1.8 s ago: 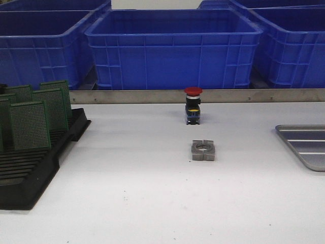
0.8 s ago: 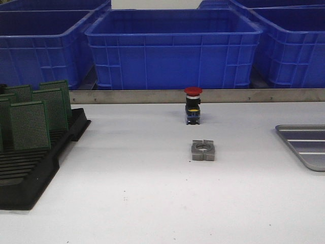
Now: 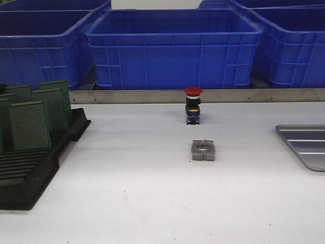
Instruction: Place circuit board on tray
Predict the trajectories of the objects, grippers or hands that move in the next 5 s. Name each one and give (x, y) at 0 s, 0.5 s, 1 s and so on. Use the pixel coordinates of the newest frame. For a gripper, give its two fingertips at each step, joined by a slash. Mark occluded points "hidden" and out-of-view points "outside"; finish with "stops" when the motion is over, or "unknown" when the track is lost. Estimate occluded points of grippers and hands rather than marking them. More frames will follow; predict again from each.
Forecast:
green circuit board: (30, 126) (30, 126) (30, 126) (30, 126) (30, 126) (30, 126) (30, 126) (32, 116) (57, 66) (124, 36) (157, 36)
robot's left gripper: outside outside outside outside (10, 57)/outside (22, 86)/(6, 100) (26, 111)/(12, 123) (18, 117)/(17, 117) (34, 61)/(34, 61) (121, 25)/(121, 26) (143, 27)/(143, 27)

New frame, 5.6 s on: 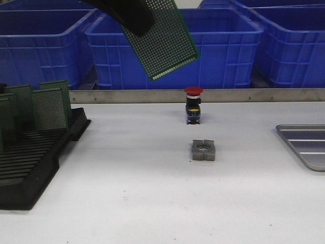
green circuit board: (159, 36) (161, 34) (167, 30) (167, 30) (167, 30) (180, 27) (242, 9) (320, 68) (321, 126) (317, 139) (316, 146)
robot's left gripper: (144, 27)/(144, 27) (146, 25)/(146, 25) (150, 21)/(150, 21) (150, 21)/(150, 21) (150, 20)/(150, 20) (152, 19)/(147, 22) stops
robot's right gripper: outside outside outside (206, 15)/(214, 21) (180, 38)/(183, 40) (181, 39)/(181, 39) (263, 22)/(263, 22) outside outside outside outside

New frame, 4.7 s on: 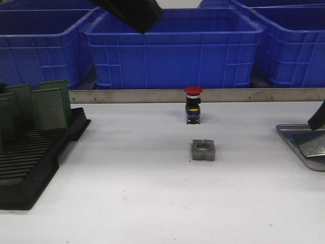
green circuit board: (50, 110) (50, 110) (50, 110) (50, 110) (50, 110) (50, 106) (52, 95) (100, 54) (167, 32) (172, 34) (172, 34)
robot's left gripper: (153, 19)/(146, 23) (151, 20)/(145, 24) (60, 23)/(53, 36) (35, 64)/(28, 79) (41, 91)/(35, 105) (40, 99)/(37, 106) (41, 90)/(41, 90) (75, 7)/(75, 7) (146, 29)/(146, 29) (151, 31)/(151, 31) (151, 31)/(151, 31)
robot's right gripper: (323, 124)/outside outside outside outside outside outside outside outside (323, 100)/outside (278, 34)/(284, 43) (234, 9)/(237, 17)

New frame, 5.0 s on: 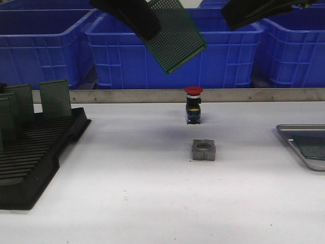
green circuit board: (172, 34) (173, 33) (173, 33) (180, 33) (250, 39) (320, 79) (317, 129) (309, 145) stops
robot's left gripper: (151, 31)/(151, 31) (153, 29)/(153, 30) (153, 29)/(153, 30) (153, 28)/(152, 30) (154, 27)/(153, 31) (154, 27)/(153, 31) (154, 27)/(153, 31) (154, 27)/(153, 31) (156, 24)/(155, 27) outside outside
robot's right gripper: (234, 9)/(237, 17) (197, 25)/(203, 27) (190, 41)/(192, 42) (191, 42)/(191, 42) (272, 41)/(272, 41) outside outside outside outside (298, 54)/(315, 64) outside

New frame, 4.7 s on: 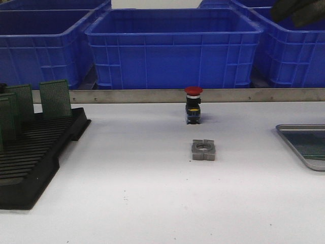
robot's right gripper: (286, 9)/(305, 18) outside outside outside outside stops

